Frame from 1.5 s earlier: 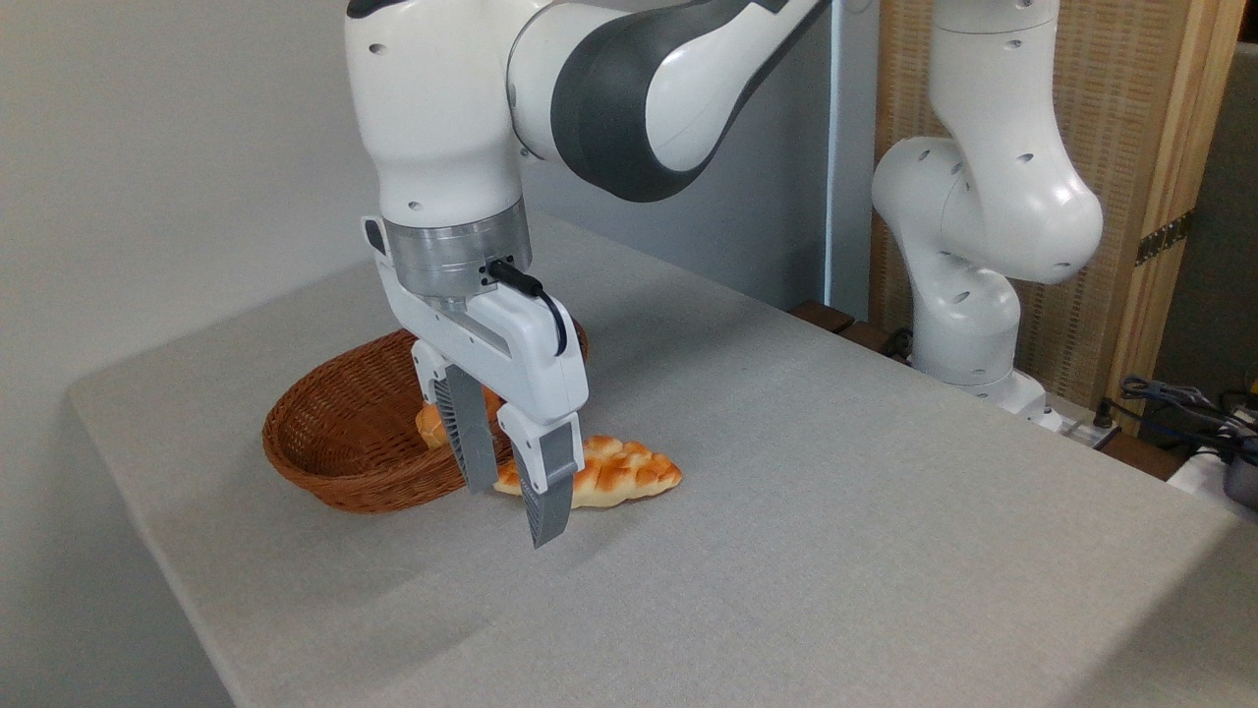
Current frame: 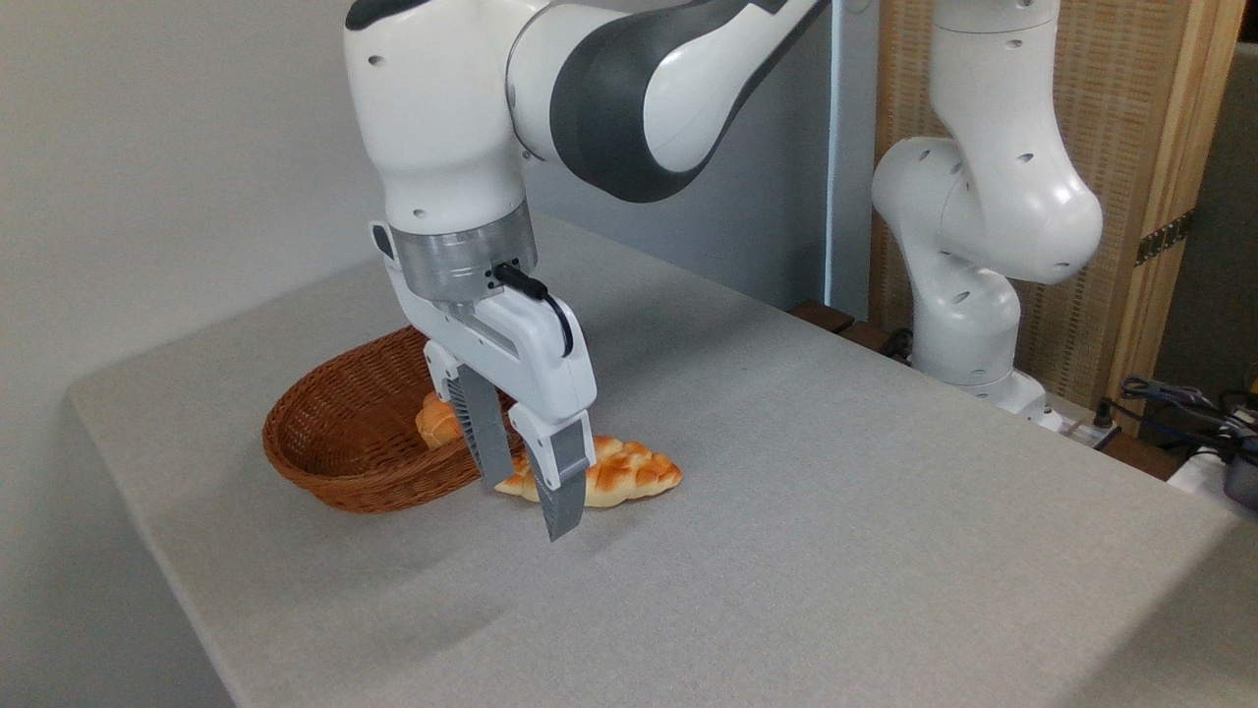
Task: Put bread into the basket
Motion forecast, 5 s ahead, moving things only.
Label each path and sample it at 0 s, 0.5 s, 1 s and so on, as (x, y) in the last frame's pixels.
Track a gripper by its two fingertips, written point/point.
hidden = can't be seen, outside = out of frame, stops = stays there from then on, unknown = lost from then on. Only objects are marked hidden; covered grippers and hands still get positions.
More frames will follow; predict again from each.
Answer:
long braided bread loaf: (586, 472) (586, 472) (586, 472) (586, 472) (586, 473) (586, 475) (572, 461) (537, 423) (502, 385) (467, 378) (440, 390)
robot gripper: (562, 535)/(499, 484) (596, 497)/(569, 436) (619, 471)/(622, 402) (600, 496)/(609, 426) (588, 509)/(601, 442) (588, 502)/(600, 446) (578, 479)/(584, 433) (555, 434)/(546, 395) (532, 388)/(509, 357) (502, 377)/(471, 350) (475, 389)/(438, 359)

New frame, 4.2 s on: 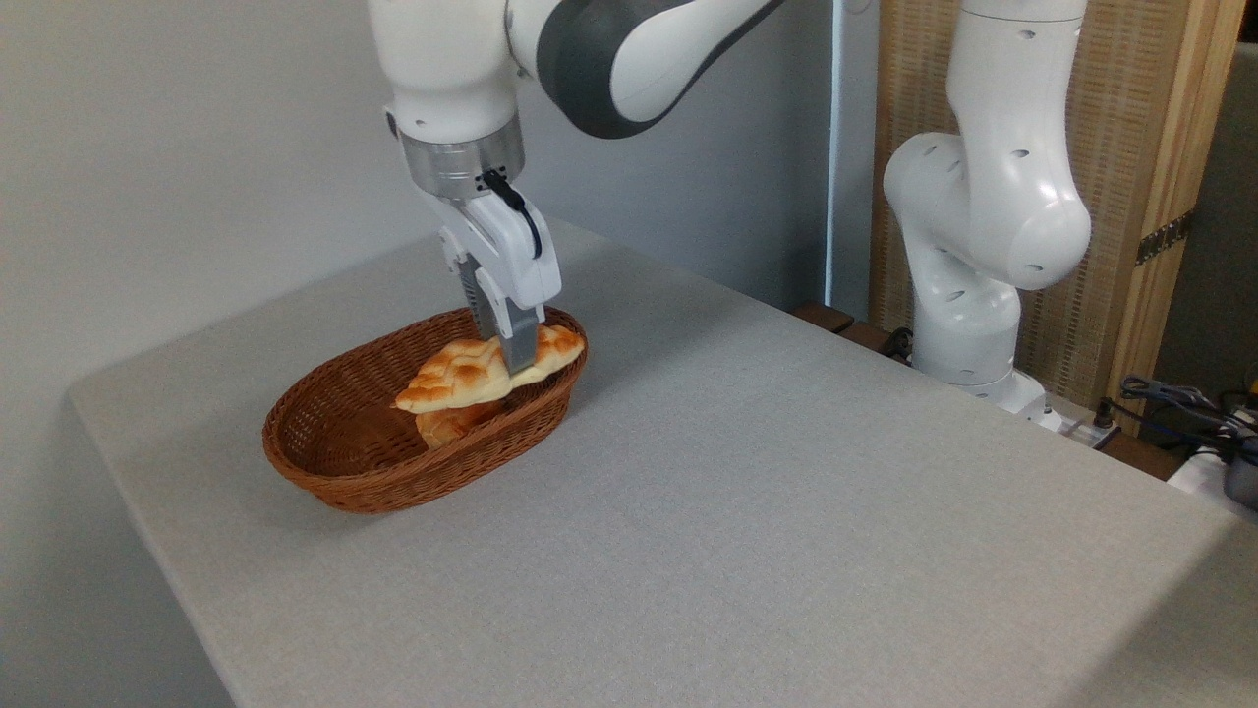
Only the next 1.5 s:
long braided bread loaf: (487, 370) (454, 384) (439, 391) (438, 393)
robot gripper: (523, 370)/(493, 342) (488, 382)/(455, 355) (477, 392)/(432, 356) (478, 407)/(421, 366)

